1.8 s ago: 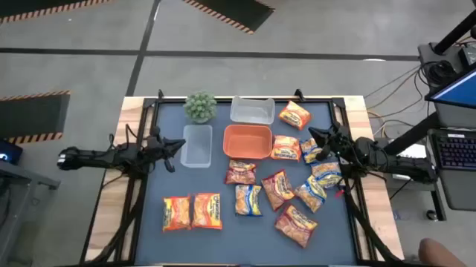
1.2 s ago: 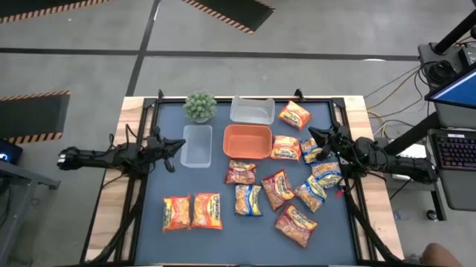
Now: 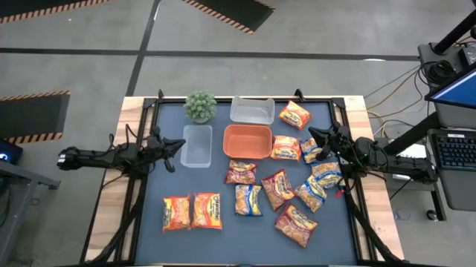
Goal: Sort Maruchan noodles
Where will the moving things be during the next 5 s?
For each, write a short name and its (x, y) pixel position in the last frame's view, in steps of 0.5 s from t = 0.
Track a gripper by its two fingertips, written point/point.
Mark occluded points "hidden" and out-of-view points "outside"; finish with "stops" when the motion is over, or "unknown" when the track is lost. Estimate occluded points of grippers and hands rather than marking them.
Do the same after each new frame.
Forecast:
robot's left gripper: (186, 141)/(186, 141) (186, 141)/(186, 141) (186, 141)/(186, 141) (186, 141)/(186, 141) (185, 140)/(185, 140) (177, 132)/(177, 132) (176, 130)/(176, 130) (188, 135)/(188, 135) (215, 140)/(215, 140) (246, 166)/(246, 166) (256, 183)/(256, 183)
robot's right gripper: (304, 131)/(304, 131) (304, 131)/(304, 131) (304, 131)/(304, 131) (304, 131)/(304, 131) (304, 131)/(304, 131) (308, 125)/(308, 125) (304, 131)/(304, 131) (298, 138)/(298, 138) (282, 147)/(282, 147) (297, 179)/(298, 179) (298, 185)/(298, 185)

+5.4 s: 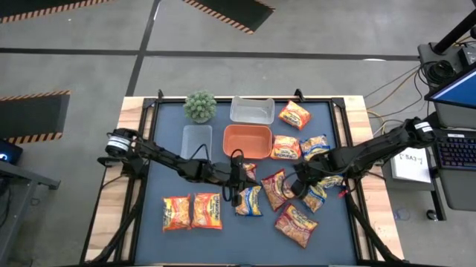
robot's left gripper: (257, 185)/(257, 185) (258, 184)/(258, 184) (259, 184)/(259, 184) (258, 180)/(258, 180) (238, 152)/(238, 152) (234, 147)/(234, 147) (247, 160)/(247, 160) (265, 180)/(265, 180) (269, 186)/(269, 186) (269, 190)/(269, 190) (267, 190)/(267, 190)
robot's right gripper: (294, 191)/(299, 185) (280, 188)/(288, 179) (271, 188)/(277, 178) (272, 185)/(274, 182) (272, 175)/(272, 175) (268, 167)/(268, 167) (280, 172)/(280, 172) (295, 176)/(295, 175) (290, 178)/(296, 172) (285, 176)/(292, 169) (278, 174)/(286, 169)

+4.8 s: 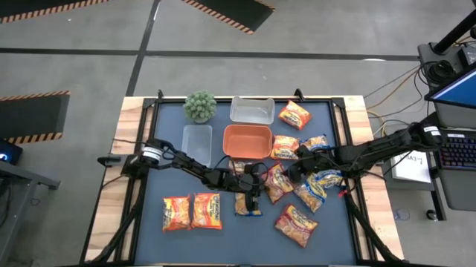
dark red noodle packet: (277, 182) (277, 183) (276, 183) (275, 181) (272, 175) (262, 159) (252, 142) (243, 129) (239, 131) (234, 136) (231, 138)
robot's left gripper: (268, 190)/(268, 190) (267, 190)/(267, 190) (266, 190)/(266, 190) (266, 190)/(266, 190) (260, 182)/(260, 182) (243, 169)/(243, 169) (212, 138)/(212, 138) (202, 131)/(202, 131) stops
robot's right gripper: (281, 173)/(289, 168) (271, 179)/(277, 173) (269, 180)/(273, 177) (270, 178)/(271, 177) (271, 171)/(271, 171) (269, 157)/(269, 157) (254, 139)/(254, 138) (243, 128)/(244, 128) (239, 131)/(240, 130) (232, 135)/(234, 135) (229, 136)/(232, 135)

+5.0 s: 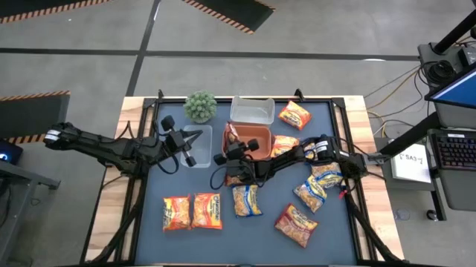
robot's left gripper: (202, 131)/(202, 131) (202, 131)/(202, 131) (202, 131)/(202, 131) (202, 131)/(202, 131) (205, 134)/(205, 134) (217, 159)/(217, 159) (226, 189)/(226, 189) (206, 200)/(206, 201) (208, 191)/(208, 204) (211, 196)/(211, 207) (209, 200)/(209, 206)
robot's right gripper: (229, 136)/(232, 135) (225, 138)/(231, 135) (217, 143)/(225, 138) (219, 145)/(227, 139) (249, 161)/(254, 153) (274, 162)/(277, 152) (284, 159)/(284, 148) stops

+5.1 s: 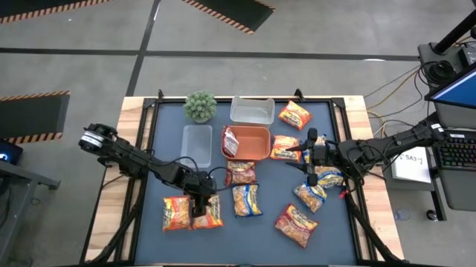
orange noodle packet: (207, 211) (204, 211) (206, 195) (207, 194) (209, 205) (211, 217) (211, 222) stops
robot's left gripper: (209, 201)/(209, 205) (208, 201)/(208, 201) (205, 185)/(205, 185) (203, 186)/(203, 186) (205, 186)/(205, 186) (213, 204)/(213, 204) (207, 207)/(208, 208) (207, 198)/(215, 209) (208, 205)/(218, 216) (209, 206)/(220, 216) (212, 209)/(217, 214)

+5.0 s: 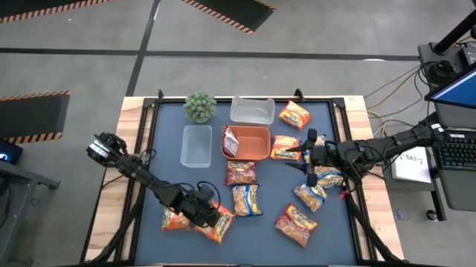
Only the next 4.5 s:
orange noodle packet: (214, 222) (215, 222) (217, 210) (219, 199) (221, 195) (222, 194) (221, 195) (220, 196) (218, 198) (217, 199)
robot's left gripper: (212, 209)/(217, 214) (214, 208)/(215, 210) (214, 206)/(214, 206) (215, 187)/(215, 187) (215, 184)/(215, 184) (215, 185)/(215, 185) (215, 185)/(215, 185) (215, 186)/(215, 186) (214, 185)/(214, 185) (206, 179)/(210, 190)
robot's right gripper: (285, 163)/(285, 152) (285, 163)/(285, 152) (285, 163)/(285, 152) (285, 163)/(285, 152) (283, 162)/(284, 152) (254, 177)/(255, 167) (233, 191)/(234, 181) (226, 195)/(227, 186) (225, 190)/(225, 190) (224, 193)/(224, 193)

